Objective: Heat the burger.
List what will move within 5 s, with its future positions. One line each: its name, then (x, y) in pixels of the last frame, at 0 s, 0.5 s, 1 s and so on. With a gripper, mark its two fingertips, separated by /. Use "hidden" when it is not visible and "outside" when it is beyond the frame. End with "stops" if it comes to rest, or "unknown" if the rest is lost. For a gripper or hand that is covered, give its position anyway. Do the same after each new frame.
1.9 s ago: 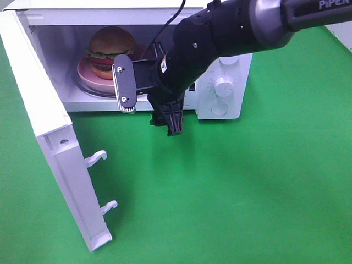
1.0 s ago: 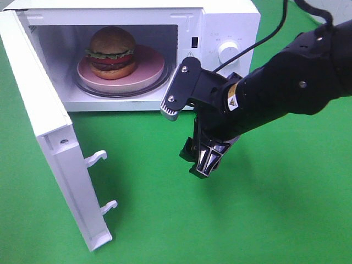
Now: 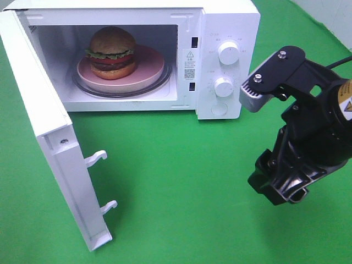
right gripper: (249, 181)/(279, 137) (297, 155)/(331, 118) outside outside outside outside outside outside outside outside outside

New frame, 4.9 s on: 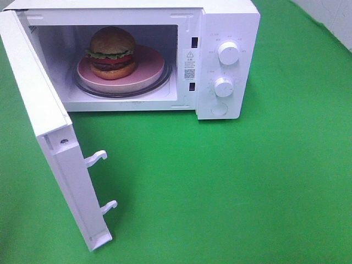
white microwave door: (49, 121) (49, 121) (49, 121) (49, 121) (49, 121) (49, 121) (67, 114) (98, 93) (110, 76) (110, 69) (110, 68)
left gripper: outside outside outside outside outside (10, 129)/(8, 105) (49, 126)/(41, 105) (85, 105)/(76, 86) (127, 83)/(114, 65) (166, 75)/(149, 57) (181, 78)/(160, 61)

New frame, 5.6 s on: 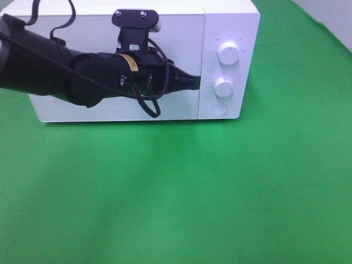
left gripper: (199, 82)/(173, 65) (181, 131)/(132, 117) (143, 159)/(85, 143) (72, 147)/(30, 134) (15, 123)/(0, 113) outside outside outside outside outside outside

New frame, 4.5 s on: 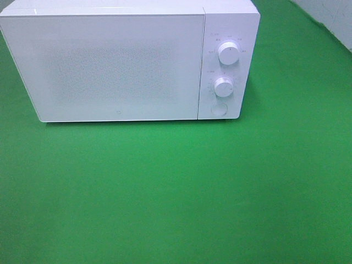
right gripper: outside outside outside outside outside outside (316, 79)/(351, 84) (281, 88)/(321, 90) (246, 97)/(290, 96) (211, 106)/(259, 102) (213, 94)/(256, 92)

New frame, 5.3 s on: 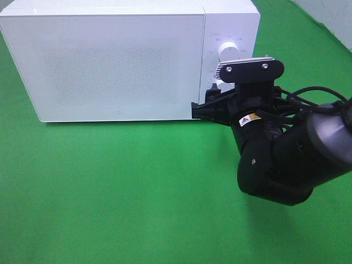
right gripper: (213, 86)/(254, 85) (209, 84)/(245, 84) (206, 81)/(241, 81) (204, 86)/(239, 85) (206, 79)/(241, 79) (208, 79)/(240, 79) (209, 82)/(238, 82) (211, 83)/(236, 86) (214, 81)/(234, 89) (219, 78)/(228, 95) (222, 77)/(223, 97)

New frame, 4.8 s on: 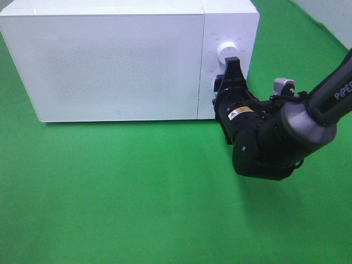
right gripper: (221, 77)/(225, 97) (223, 77)/(222, 97) (224, 77)/(221, 97) (221, 73)/(218, 101) (220, 69)/(220, 108) (210, 82)/(225, 118) (200, 100)/(224, 112) (197, 150)/(227, 134) (240, 187)/(272, 162) (290, 186)/(323, 163) (320, 180)/(351, 160)

